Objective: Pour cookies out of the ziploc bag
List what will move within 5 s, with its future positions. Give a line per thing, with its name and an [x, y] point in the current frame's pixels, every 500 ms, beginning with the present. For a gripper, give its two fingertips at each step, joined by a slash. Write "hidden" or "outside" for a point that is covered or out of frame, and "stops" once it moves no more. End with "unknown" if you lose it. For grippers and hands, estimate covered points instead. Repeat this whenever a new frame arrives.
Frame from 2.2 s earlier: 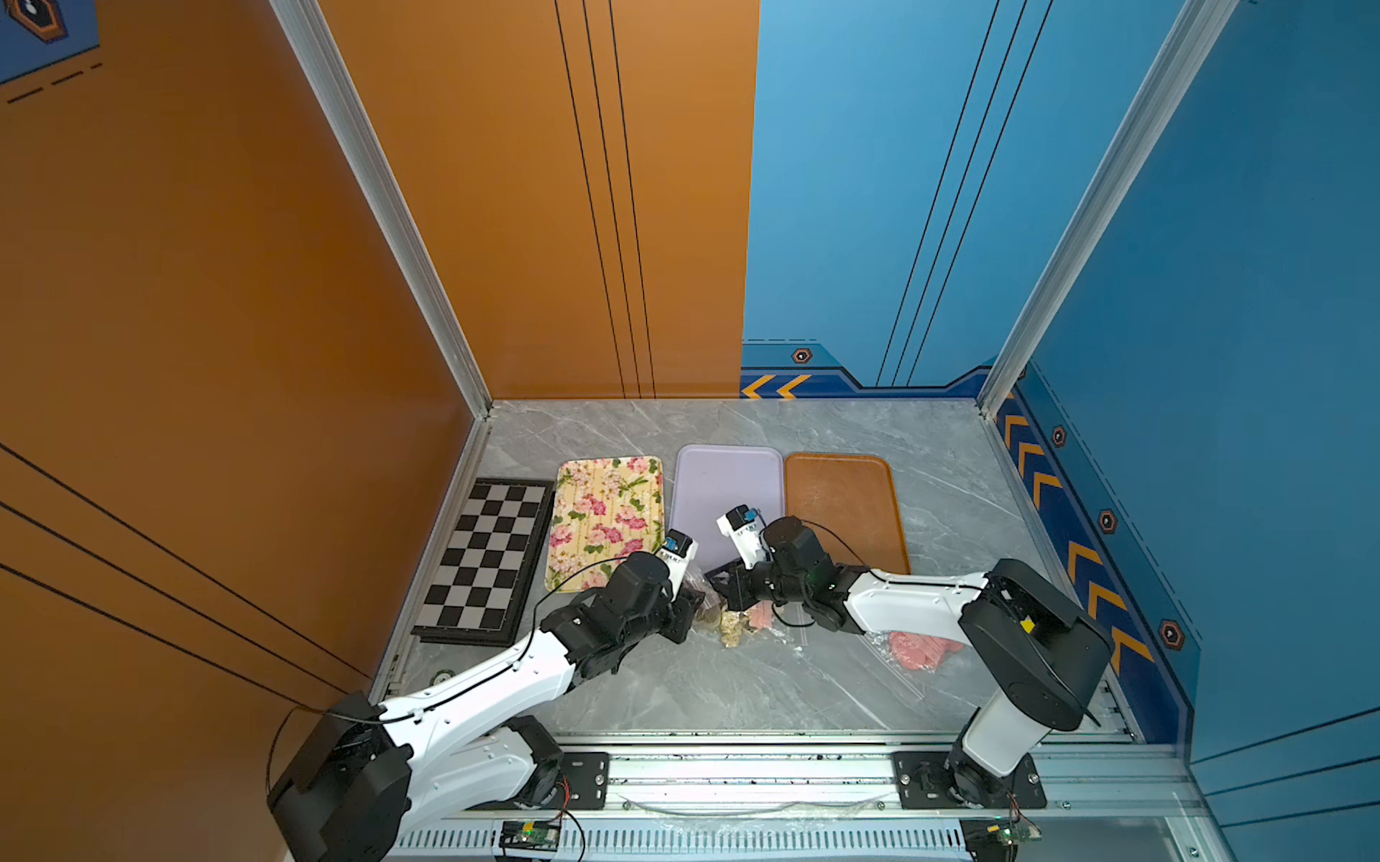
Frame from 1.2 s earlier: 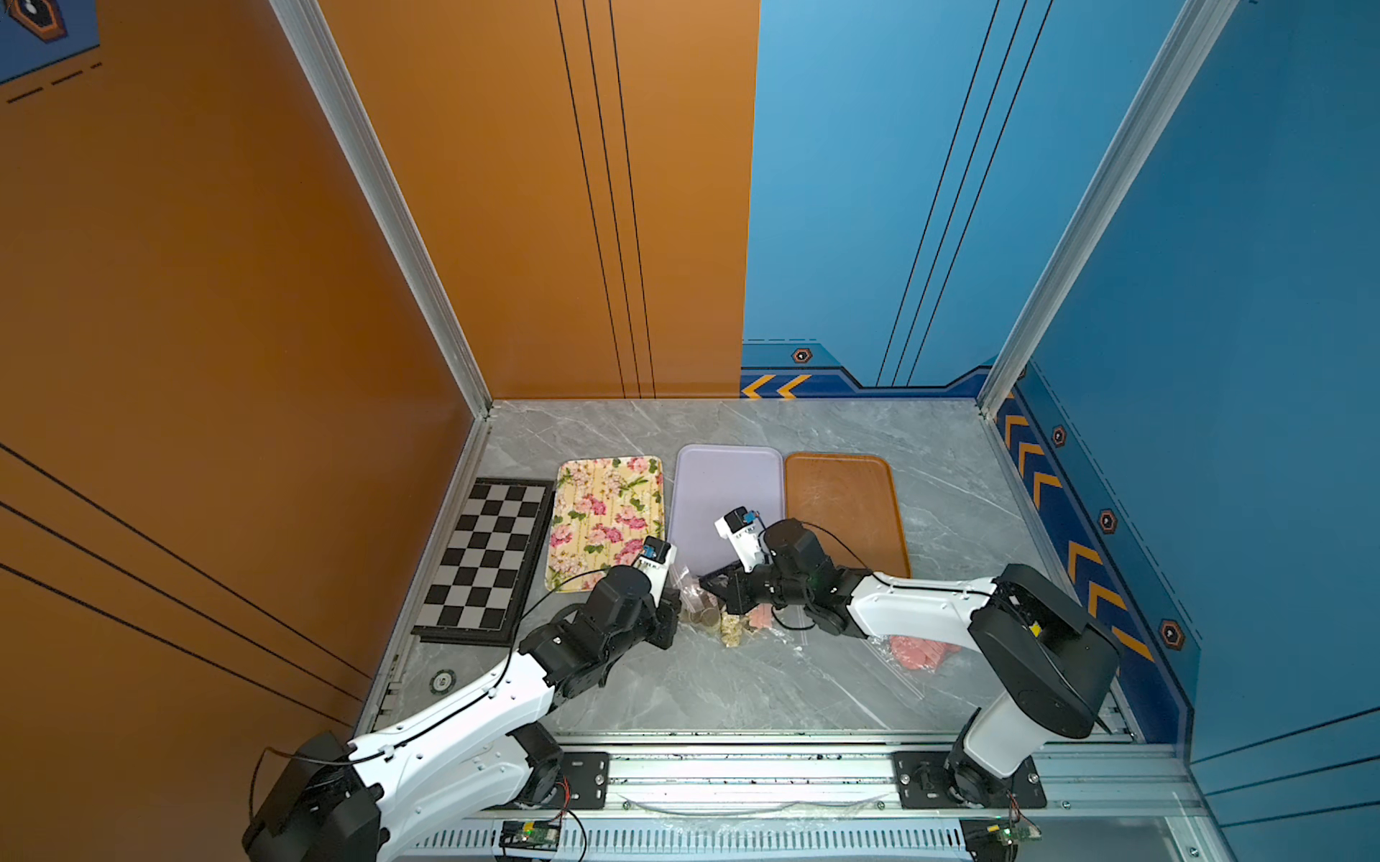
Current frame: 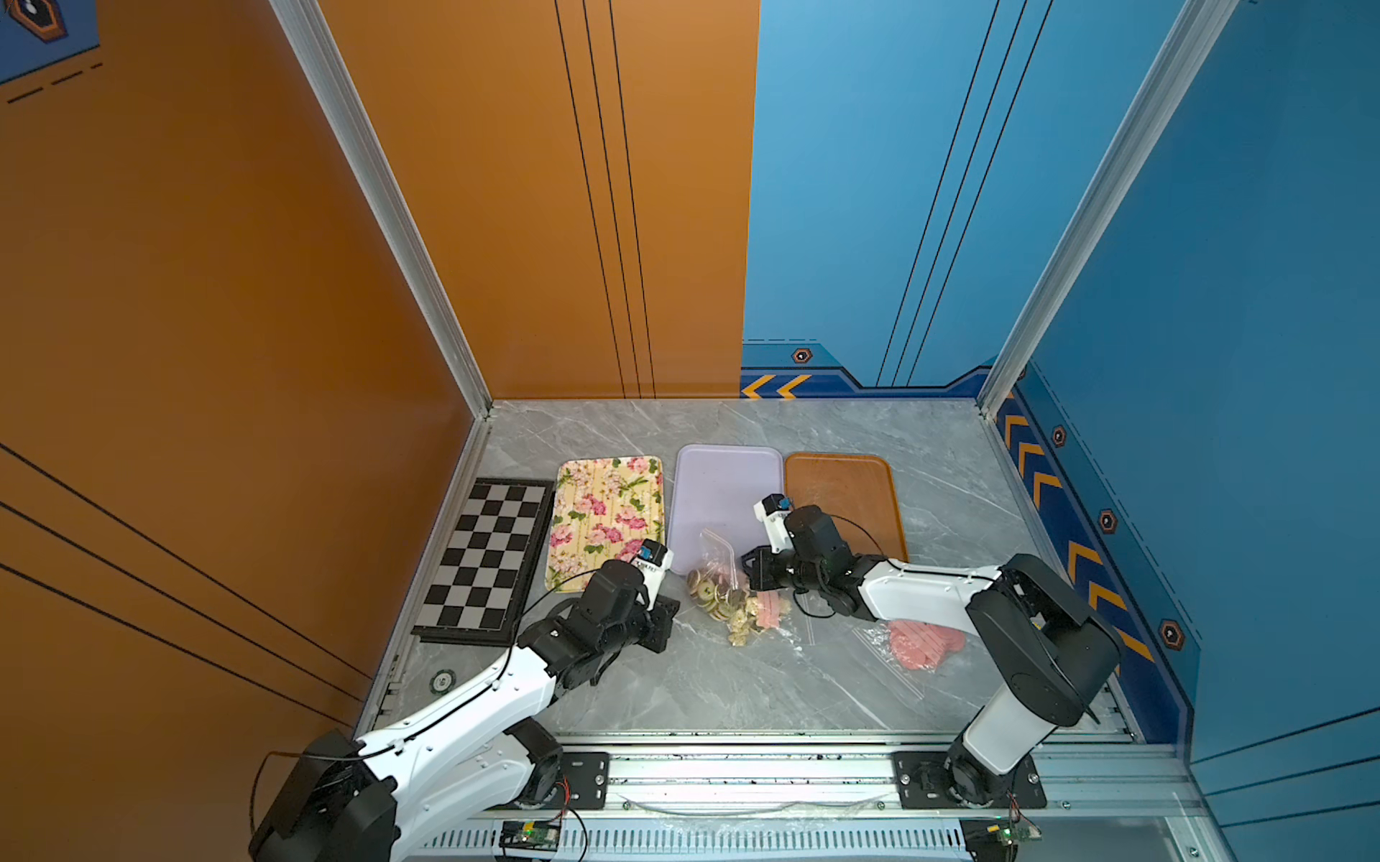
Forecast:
clear ziploc bag of cookies: [714, 582] [715, 587] [715, 596] [709, 599] [702, 600] [696, 600] [688, 604] [690, 608] [694, 611] [699, 613] [684, 610]
robot's left gripper: [671, 603]/[678, 606] [689, 577]/[706, 586] [705, 581]/[714, 588] [689, 588]/[690, 589] [681, 590]/[682, 590] [674, 588]/[675, 588] [674, 595]/[675, 596] [684, 597]/[684, 598] [687, 599]/[687, 600] [693, 604]/[694, 604] [674, 598]/[675, 598]
robot's right gripper: [737, 563]/[737, 563] [726, 569]/[726, 569] [724, 570]/[725, 570] [719, 573]/[720, 573] [717, 573]/[718, 572] [718, 569]/[719, 569] [715, 576]/[729, 570] [695, 587]/[710, 577] [697, 586]/[712, 577] [703, 581]/[718, 571] [685, 599]/[696, 587]

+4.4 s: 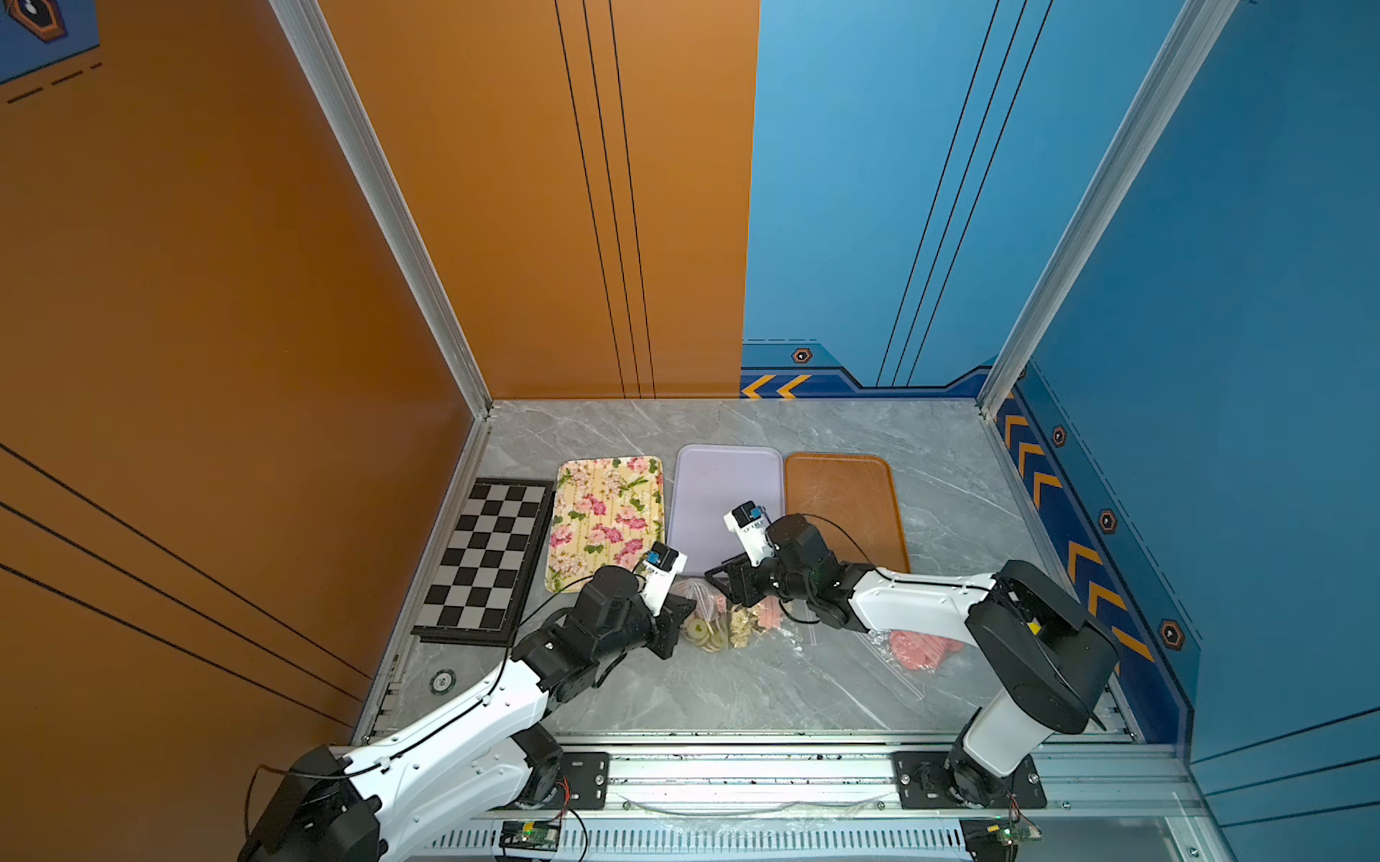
clear ziploc bag of cookies: [703, 614] [684, 610] [684, 610] [681, 608] [677, 606] [657, 598] [633, 588] stops
robot's left gripper: [695, 605]/[695, 605] [675, 598]/[675, 599] [676, 599]/[677, 600] [665, 597]/[666, 597] [664, 598]/[665, 598] [652, 600]/[653, 600] [624, 583]/[625, 583] [615, 578]/[616, 578] [619, 574]/[619, 574] [618, 572]/[619, 572] [599, 582]/[627, 577]
robot's right gripper: [706, 576]/[723, 566] [688, 597]/[700, 586] [683, 597]/[684, 596] [699, 580]/[700, 580] [704, 574]/[705, 574] [724, 561]/[740, 556] [682, 601]/[698, 589] [661, 620]/[677, 605] [660, 622]/[676, 607] [658, 619]/[661, 616] [663, 612]/[663, 611]

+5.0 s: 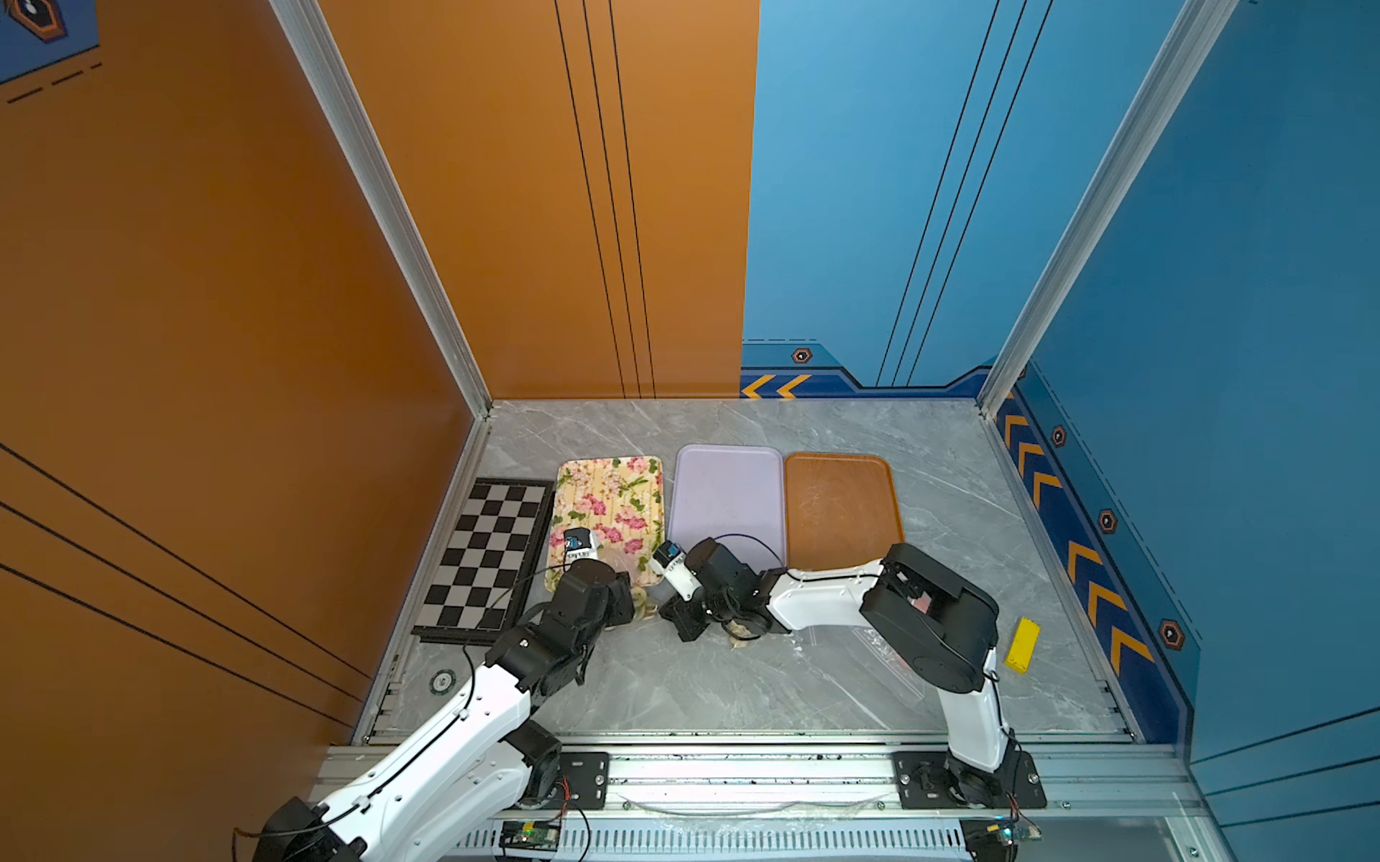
clear ziploc bag of cookies: [627, 586] [634, 595] [634, 593] [638, 593] [638, 593] [624, 579] [617, 545] [630, 509] [625, 487] stops
robot's left gripper: [599, 582]/[627, 577] [607, 638]/[632, 634] [613, 654]/[634, 652] [628, 641]/[639, 640] [631, 638]/[631, 638] [616, 619]/[617, 619] [606, 582]/[606, 582] [622, 527]/[623, 527] [626, 496]/[626, 496] [612, 483]/[613, 483] [605, 483]/[605, 482]
robot's right gripper: [663, 612]/[663, 611] [674, 597]/[675, 596] [674, 598]/[674, 598] [674, 599]/[674, 598] [673, 599]/[674, 599] [668, 602]/[669, 602] [632, 546]/[632, 546] [645, 500]/[646, 500] [630, 472]/[631, 472] [615, 454]/[616, 453] [611, 459]/[612, 459]

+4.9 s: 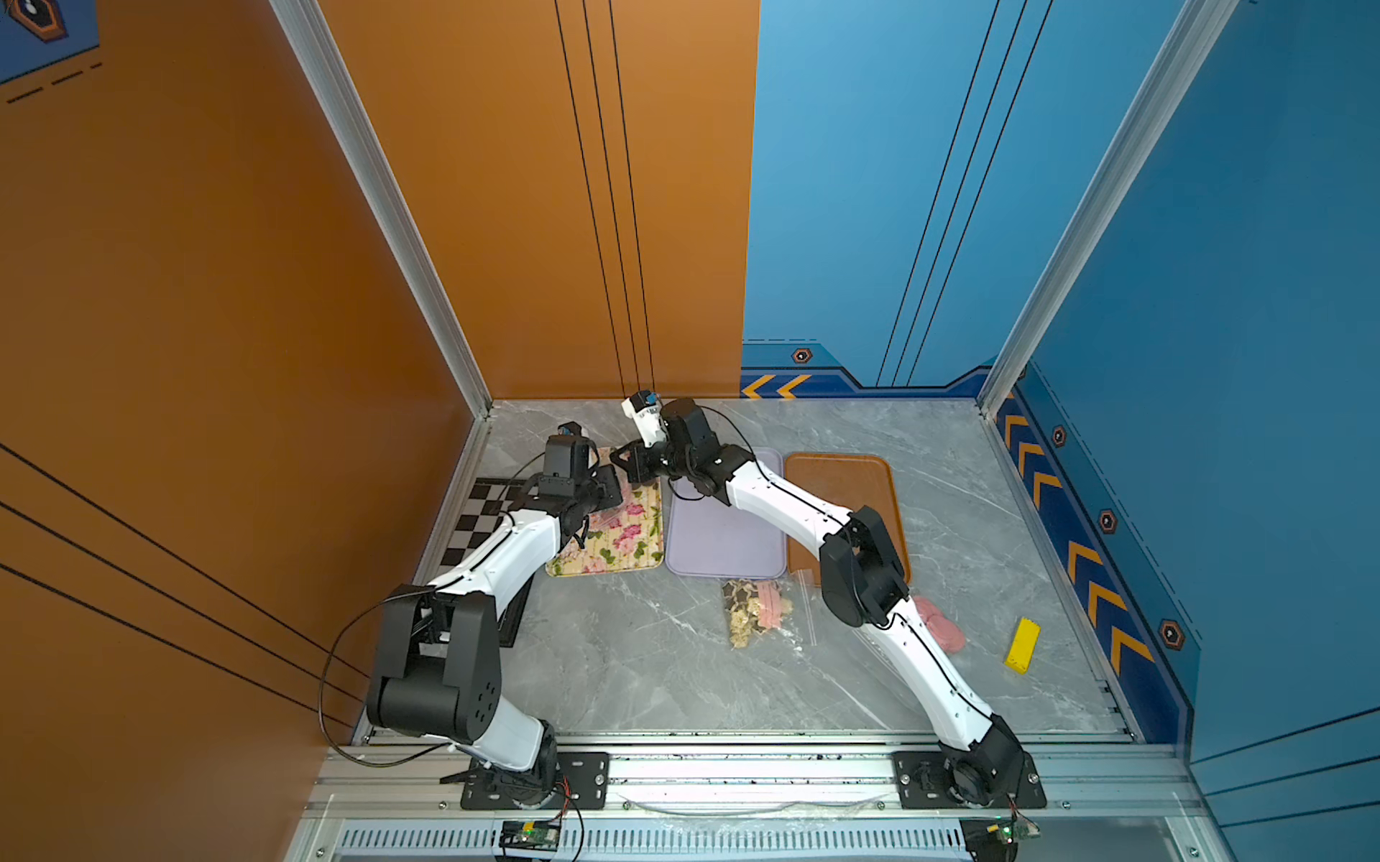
clear ziploc bag of cookies: [617, 489] [612, 489] [611, 489] [612, 485] [612, 487] [608, 487] [608, 487] [607, 482] [607, 474] [609, 465] [606, 460]

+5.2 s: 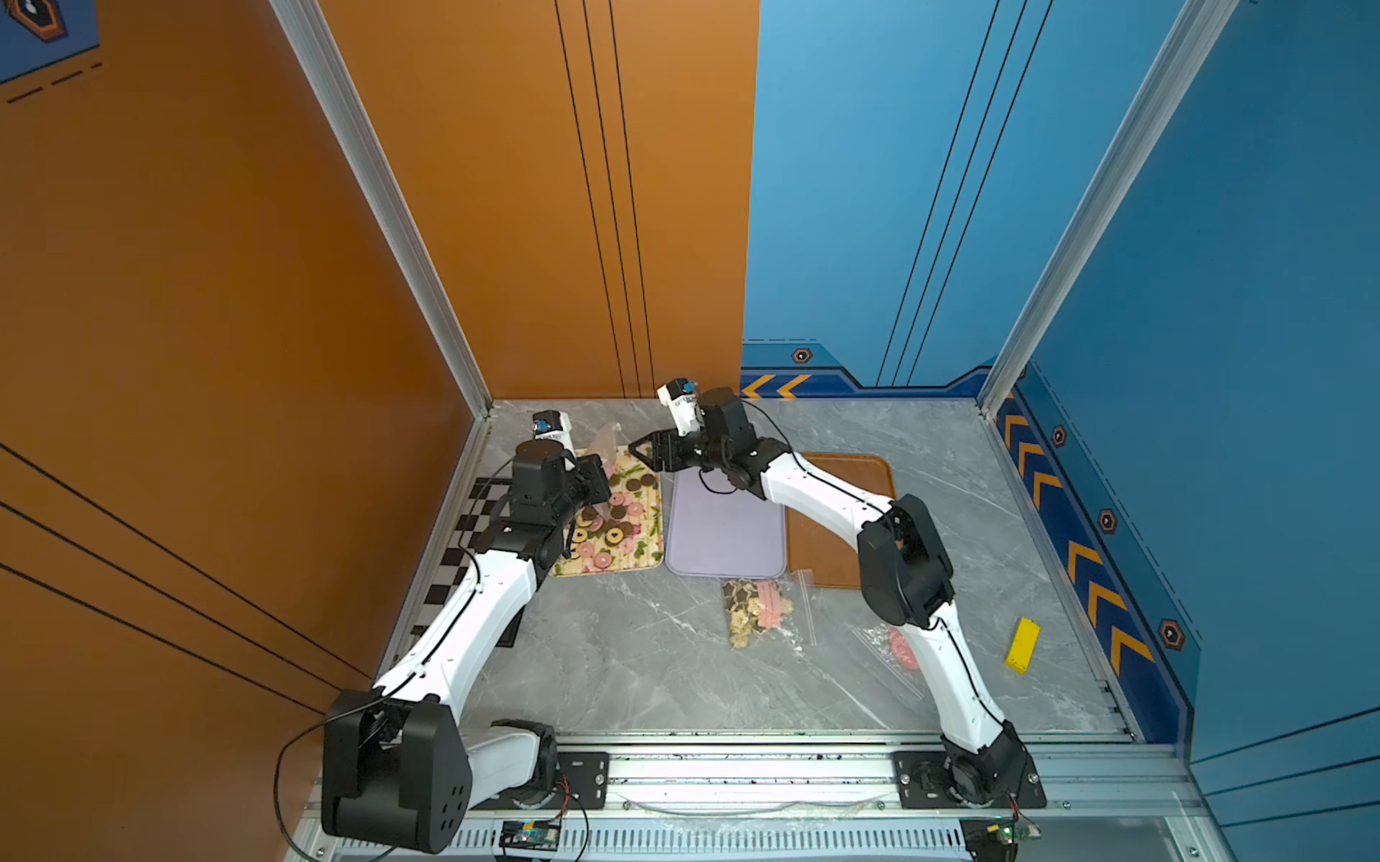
clear ziploc bag of cookies: [604, 459] [621, 509] [608, 599] [606, 655] [588, 657] [586, 655] [586, 655] hidden hidden [586, 655] [586, 655]
robot's left gripper: [596, 460]/[597, 460] [615, 515]/[616, 515] [609, 605]/[610, 605] [609, 649]/[610, 649] [617, 692]/[628, 694] [638, 674]/[658, 678] [678, 639]/[701, 649] [792, 607]/[807, 628] [814, 606]/[836, 623] [807, 601]/[826, 613] [809, 604]/[824, 614]
robot's right gripper: [631, 445]/[654, 441] [729, 469]/[754, 468] [751, 573]/[781, 561] [773, 580]/[804, 570] [776, 570]/[807, 563] [802, 567]/[831, 573] [811, 568]/[842, 575] [839, 562]/[866, 577] [869, 551]/[895, 568] [889, 553]/[916, 573] [889, 554]/[916, 574]

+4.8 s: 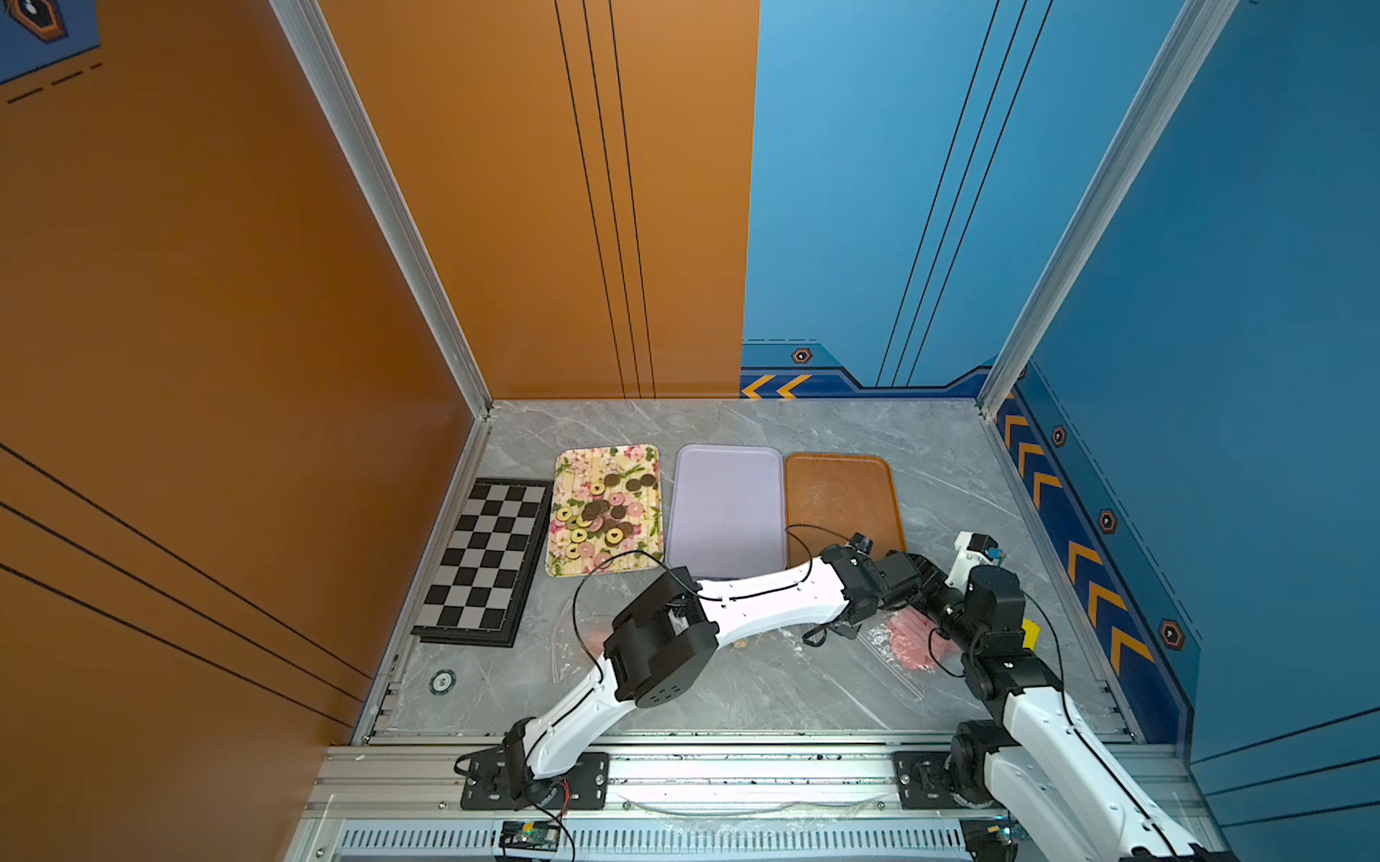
robot's left gripper: [812, 597]/[829, 608] [810, 604]/[820, 610] [803, 604]/[803, 604] [770, 584]/[770, 584] [739, 588]/[739, 589] [724, 605]/[725, 606] [726, 598]/[726, 598] [731, 596]/[732, 596] [758, 604]/[758, 604] [770, 605]/[771, 606] [771, 610]/[772, 610]
robot's right gripper: [889, 554]/[916, 574] [889, 555]/[915, 575] [889, 555]/[915, 575] [871, 552]/[897, 567] [791, 578]/[814, 568] [750, 609]/[769, 585] [739, 617]/[758, 586] [748, 612]/[768, 582] [759, 625]/[780, 596] [776, 634]/[801, 608] [779, 645]/[806, 622]

